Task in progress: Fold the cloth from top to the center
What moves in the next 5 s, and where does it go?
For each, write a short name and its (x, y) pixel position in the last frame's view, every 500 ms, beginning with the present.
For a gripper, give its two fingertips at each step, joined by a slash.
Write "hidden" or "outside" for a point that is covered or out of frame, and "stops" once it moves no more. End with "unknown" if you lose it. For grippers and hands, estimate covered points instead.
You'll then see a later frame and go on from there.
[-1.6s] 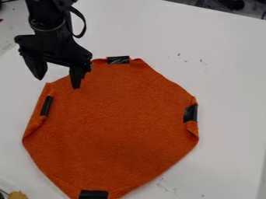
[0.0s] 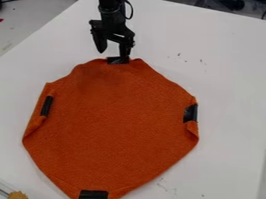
orange cloth with black tape: (111, 128) (111, 127) (112, 124) (112, 120) (112, 117) (111, 129) (110, 133) (109, 134) stops
black robot gripper: (101, 53)/(124, 59) (104, 59)/(125, 67) (106, 60)/(123, 66) (107, 55)/(120, 60) (107, 48)/(116, 52) (91, 88)/(101, 91) (73, 115)/(96, 120) (67, 115)/(99, 123) (64, 113)/(99, 123) (64, 110)/(99, 122) (64, 108)/(99, 120)

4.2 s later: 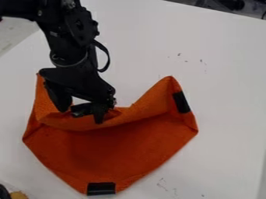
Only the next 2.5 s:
black robot gripper: (63, 112)/(99, 123) (64, 109)/(99, 121) (65, 107)/(100, 119) stops

